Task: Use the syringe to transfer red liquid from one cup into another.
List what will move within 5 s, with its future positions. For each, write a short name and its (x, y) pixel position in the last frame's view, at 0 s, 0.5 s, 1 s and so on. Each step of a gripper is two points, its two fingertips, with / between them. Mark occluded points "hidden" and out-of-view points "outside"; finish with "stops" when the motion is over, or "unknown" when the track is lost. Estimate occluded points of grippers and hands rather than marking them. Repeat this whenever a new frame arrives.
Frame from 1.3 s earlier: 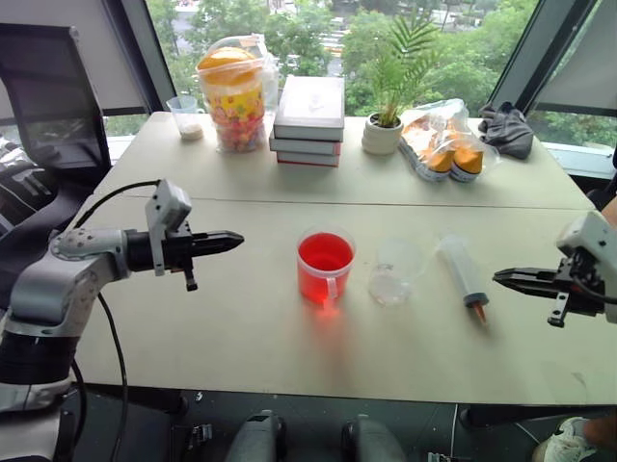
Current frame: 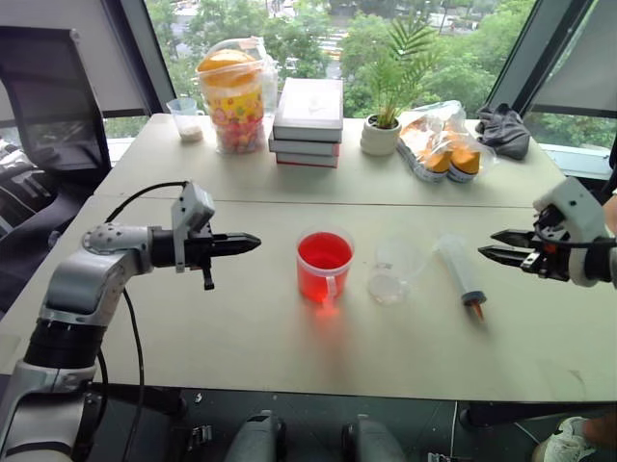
large clear syringe with orange tip: (464, 273) (464, 273) (458, 270) (456, 265) (451, 155) (364, 162) (335, 182) (325, 196) (315, 210) (318, 206) (322, 201)
left gripper: (261, 241)/(261, 243) (265, 239)/(265, 241) (266, 243)/(266, 245) (265, 243)/(265, 245) (261, 228)/(261, 231) (271, 206)/(271, 208) (288, 190)/(288, 193) (305, 177)/(307, 180) (323, 164)/(325, 167) (326, 156)/(328, 160) (331, 146)/(333, 150)
right gripper: (478, 249)/(491, 236) (447, 251)/(457, 242) (433, 261)/(441, 252) (432, 258)/(440, 241) (429, 141)/(450, 134) (343, 158)/(374, 149) (314, 181)/(345, 170) (305, 196)/(334, 184) (295, 211)/(323, 197) (298, 208)/(327, 195) (303, 206)/(332, 192)

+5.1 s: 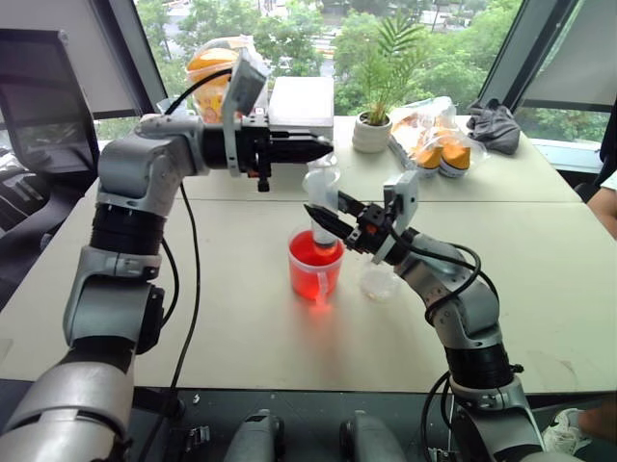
large clear syringe with orange tip: (323, 200) (323, 193) (323, 184) (357, 165) (396, 186) (405, 191) (403, 191) (399, 200) (401, 203) (404, 198) (496, 162)
left gripper: (332, 144)/(334, 148) (319, 134)/(324, 151) (302, 124)/(312, 157) (320, 113)/(333, 150) (380, 96)/(395, 131) (415, 118)/(419, 129) (420, 131)/(422, 136) (415, 148)/(416, 152) (415, 156)/(417, 160) (369, 129)/(386, 162) (303, 174)/(320, 204)
right gripper: (304, 205)/(333, 192) (303, 200)/(333, 186) (302, 193)/(333, 179) (335, 175)/(367, 164) (375, 191)/(409, 181) (384, 194)/(418, 184) (381, 196)/(417, 185) (378, 199)/(412, 190) (379, 200)/(414, 191) (382, 194)/(417, 186) (474, 158)/(495, 151)

